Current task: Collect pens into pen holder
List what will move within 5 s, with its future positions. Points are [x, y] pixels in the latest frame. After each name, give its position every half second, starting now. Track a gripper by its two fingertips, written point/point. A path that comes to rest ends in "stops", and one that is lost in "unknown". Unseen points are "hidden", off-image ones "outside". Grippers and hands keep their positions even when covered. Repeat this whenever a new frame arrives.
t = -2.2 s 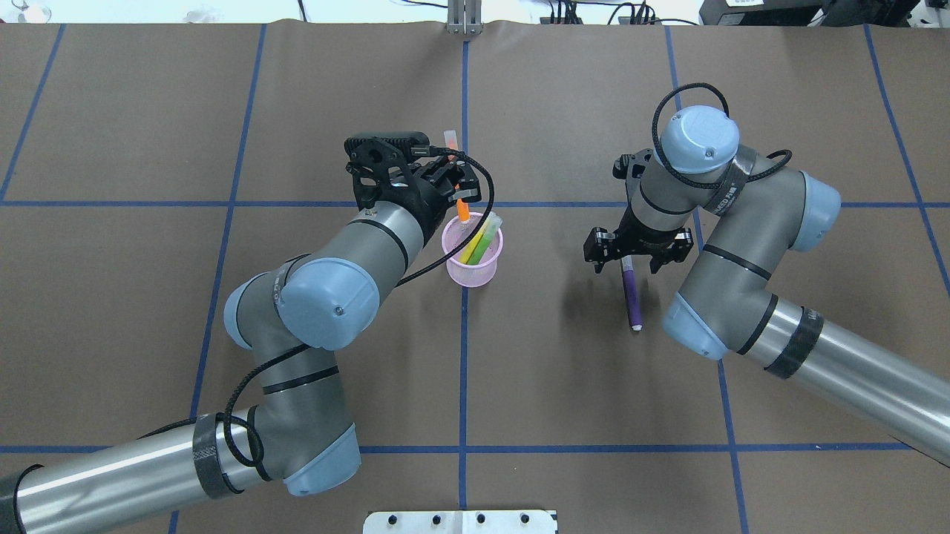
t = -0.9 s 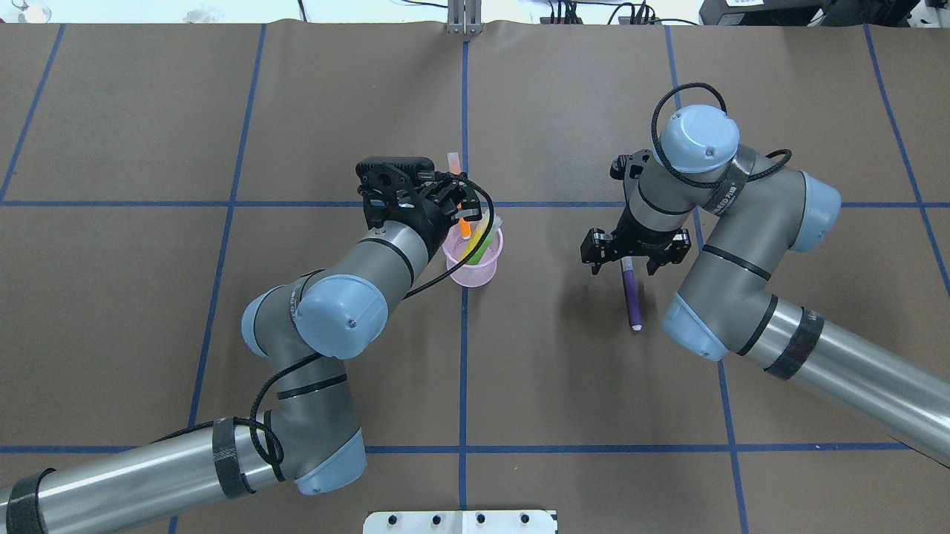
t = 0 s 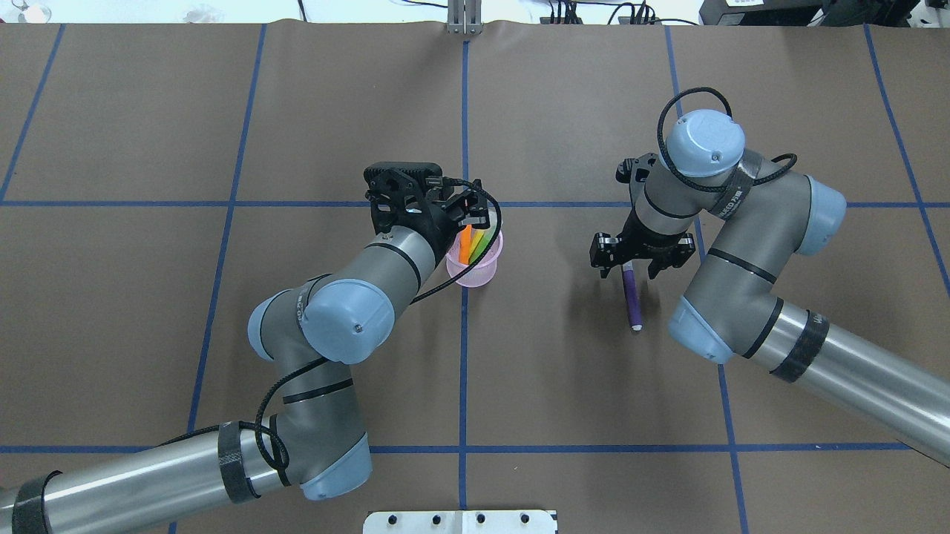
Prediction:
purple highlighter pen: [631, 292] [631, 292] [631, 292] [631, 292] [631, 291] [627, 282] [618, 237] [596, 166] [545, 151] [505, 152] [491, 178]
robot's left gripper: [456, 182]/[479, 183] [452, 172]/[509, 174] [451, 158]/[510, 159] [449, 155]/[507, 156] [446, 150]/[504, 151] [414, 119]/[474, 118] [315, 118]/[372, 116] [202, 123]/[258, 132] [181, 125]/[237, 136] [175, 125]/[231, 136] [170, 126]/[226, 137]
robot's right gripper: [601, 276]/[646, 276] [608, 277]/[642, 278] [615, 280]/[637, 280] [617, 282]/[639, 282] [623, 282]/[632, 282] [615, 269]/[625, 269] [612, 211]/[622, 212] [591, 144]/[602, 144] [536, 113]/[546, 112] [495, 141]/[506, 139] [479, 176]/[490, 173]

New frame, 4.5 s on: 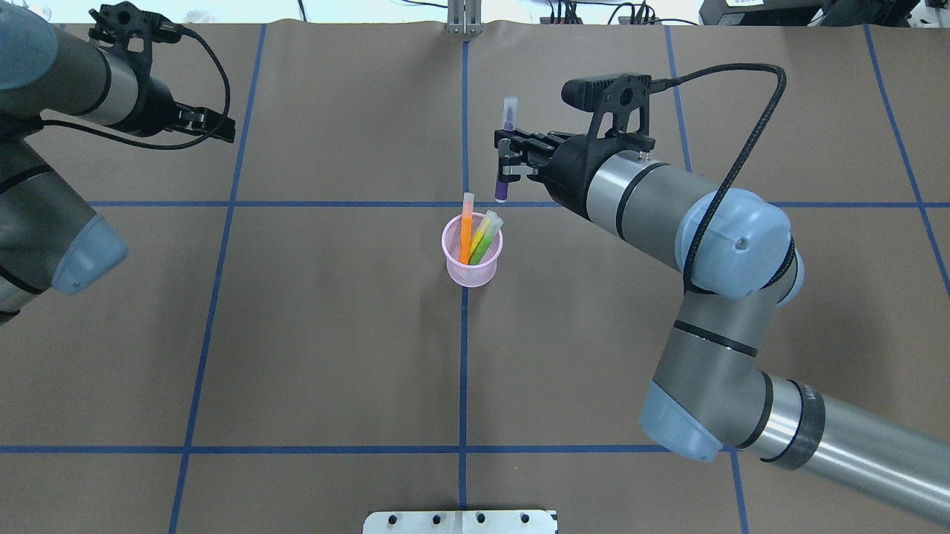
purple highlighter pen: [506, 150] [492, 175] [482, 199] [476, 219] [470, 238] stops
robot's left gripper: [176, 125]/[232, 136] [171, 126]/[227, 137] [169, 127]/[225, 138] [168, 129]/[224, 140] [168, 130]/[224, 140] [167, 129]/[223, 140] [139, 110]/[195, 125] [55, 99]/[113, 121] [1, 118]/[62, 141] outside outside
robot's right gripper: [497, 138]/[508, 136] [480, 174]/[490, 171] [471, 193]/[482, 190] [463, 211]/[474, 208] [460, 212]/[472, 209] [435, 208]/[482, 196] [444, 187]/[505, 175] [553, 181]/[616, 176] [671, 175]/[735, 177] [801, 145]/[864, 145] [942, 141]/outside

